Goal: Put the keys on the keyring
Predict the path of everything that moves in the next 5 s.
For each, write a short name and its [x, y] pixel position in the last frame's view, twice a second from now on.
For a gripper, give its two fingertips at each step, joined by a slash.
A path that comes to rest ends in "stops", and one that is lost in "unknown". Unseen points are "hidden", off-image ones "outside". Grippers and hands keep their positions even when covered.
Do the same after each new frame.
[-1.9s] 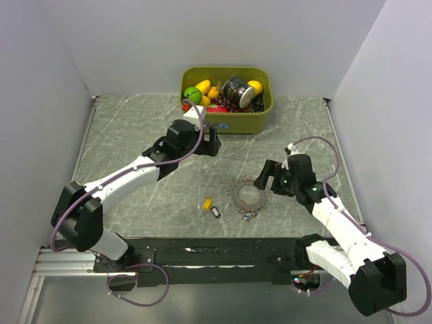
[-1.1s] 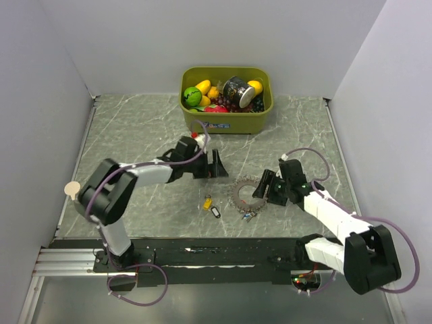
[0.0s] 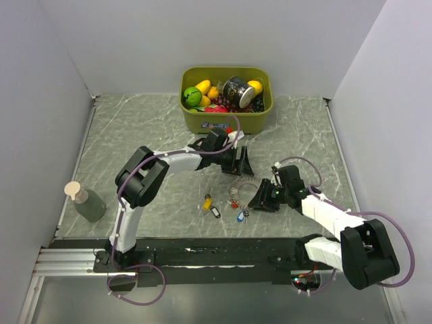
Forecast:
large metal keyring with red and blue tags: [248, 194] [249, 194] [250, 194] [251, 194] [254, 193] stops
robot's left gripper: [241, 174]/[253, 175] [218, 136]/[234, 141] [218, 181]/[234, 182] [229, 194]/[243, 195] [236, 186]/[247, 187] [241, 176]/[253, 180] [232, 185]/[243, 189] [235, 193]/[243, 197] [238, 196]/[245, 200] [236, 196]/[241, 200] [236, 197]/[239, 198]
robot's right gripper: [248, 205]/[254, 208] [244, 197]/[250, 199] [258, 189]/[266, 191] [266, 190]/[269, 191] [260, 201]/[260, 201] [252, 203]/[253, 203] [272, 189]/[272, 189] [275, 197]/[275, 197] [268, 204]/[268, 204] stops

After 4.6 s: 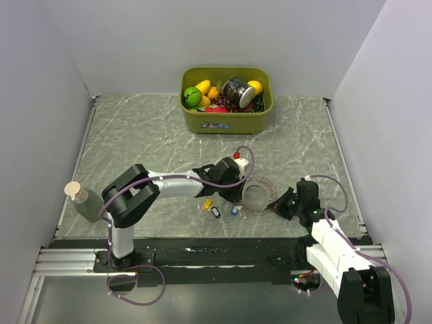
large metal keyring with red and blue tags: [257, 195] [256, 195] [256, 194] [255, 201] [254, 208] [253, 215] [249, 221] [244, 225] [239, 224] [239, 221] [241, 220]
robot's left gripper: [235, 196]/[241, 199] [237, 197]/[239, 198] [239, 197]/[239, 197] [241, 197]/[241, 197] [244, 198]/[244, 198] [246, 204]/[246, 204] [245, 209]/[245, 209] [245, 210]/[245, 210] [244, 209]/[244, 209] [243, 207]/[243, 207] [242, 205]/[242, 205]
robot's right gripper: [268, 206]/[268, 206] [268, 206]/[268, 206] [268, 204]/[268, 204] [259, 192]/[266, 193] [252, 193]/[260, 184] [252, 201]/[253, 188] [251, 206]/[250, 193] [245, 210]/[243, 201] [244, 210]/[243, 202] [243, 207]/[242, 205] [242, 205]/[242, 205]

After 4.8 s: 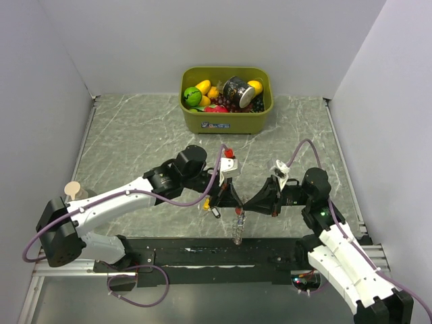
large metal keyring with red and blue tags: [239, 222] [244, 217] [248, 208] [244, 201] [246, 210] [249, 207] [251, 205] [245, 201] [239, 201] stops
robot's left gripper: [242, 206]/[242, 206] [241, 190]/[242, 203] [243, 182]/[243, 194] [246, 183]/[245, 195] [247, 185]/[246, 196] [247, 185]/[247, 194] [250, 188]/[250, 188] [248, 186]/[248, 186] [242, 185]/[242, 185] stops
robot's right gripper: [242, 206]/[242, 206] [243, 202]/[243, 202] [248, 189]/[248, 189] [250, 187]/[250, 187] [250, 186]/[250, 186] [249, 187]/[249, 187] [250, 185]/[250, 185] [249, 187]/[252, 178] [251, 190]/[257, 174] [244, 189]/[249, 176] [241, 190]/[243, 182]

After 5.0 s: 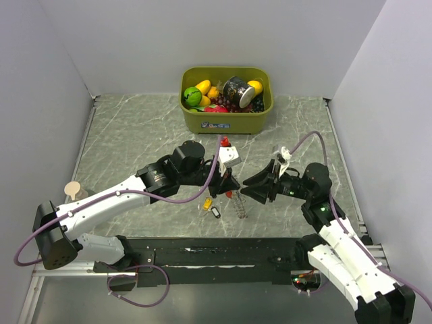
large metal keyring with red and blue tags: [238, 201] [236, 199] [238, 205] [239, 210] [241, 213] [243, 213] [239, 209] [226, 193] [204, 175] [191, 171] [189, 173]
robot's left gripper: [239, 187]/[239, 187] [237, 181]/[241, 190] [226, 168]/[229, 184] [236, 181]/[236, 192] [243, 188]/[243, 192] [243, 192]/[243, 192] [238, 192]/[238, 192] [224, 181]/[224, 181] [195, 159]/[195, 159] [183, 157]/[183, 157] [182, 158]/[182, 158]
robot's right gripper: [240, 190]/[243, 182] [239, 189]/[239, 189] [241, 193]/[241, 193] [243, 191]/[243, 191] [243, 190]/[243, 190] [243, 189]/[243, 189] [244, 195]/[251, 174] [245, 190]/[256, 169] [238, 187]/[251, 175] [216, 203]/[229, 196] [208, 203]/[215, 199]

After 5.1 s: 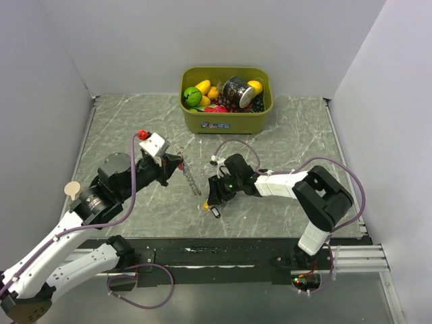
large metal keyring with red and blue tags: [189, 173] [189, 173] [190, 174] [192, 175] [197, 180] [202, 185] [208, 193] [216, 203] [218, 206] stops
key with black tag: [215, 211] [215, 211] [215, 210] [213, 207] [221, 199] [228, 202] [228, 202] [224, 197] stops
robot's left gripper: [182, 158]/[182, 158] [182, 158]/[182, 158] [182, 159]/[182, 159] [184, 159]/[184, 159] [190, 167]/[190, 167] [197, 171]/[197, 171] [203, 177]/[203, 177] [214, 189]/[214, 189] [216, 192]/[216, 192] stops
robot's right gripper: [208, 204]/[214, 200] [210, 206]/[215, 203] [213, 208]/[215, 206] [214, 206]/[214, 206] [222, 193]/[222, 193] [231, 199]/[231, 199] [231, 197]/[231, 197] [225, 191]/[225, 191] stops

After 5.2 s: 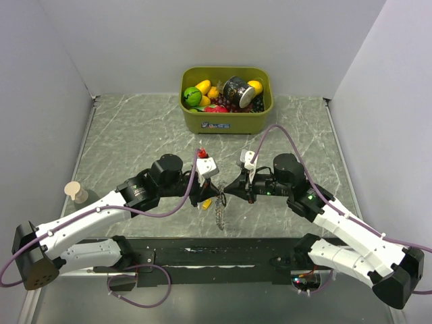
key with black tag: [223, 198] [223, 198] [224, 197] [224, 198] [224, 200] [225, 201] [227, 201] [228, 199] [229, 199] [229, 202] [230, 203]
robot's left gripper: [219, 193]/[219, 193] [218, 191]/[218, 191] [218, 190]/[218, 190] [222, 191]/[222, 191] [223, 192]/[223, 192] [224, 193]/[224, 193] [224, 193]/[224, 193] [223, 191]/[223, 191] [202, 170]/[212, 192] [222, 182]/[225, 197] [227, 192]/[228, 196]
robot's right gripper: [224, 190]/[224, 190] [225, 189]/[225, 189] [224, 192]/[225, 187] [228, 201]/[229, 189] [226, 199]/[226, 192] [227, 196]/[228, 185] [225, 192]/[226, 190] [226, 189]/[226, 189] [227, 191]/[227, 191] [226, 195]/[226, 195] [227, 196]/[227, 196]

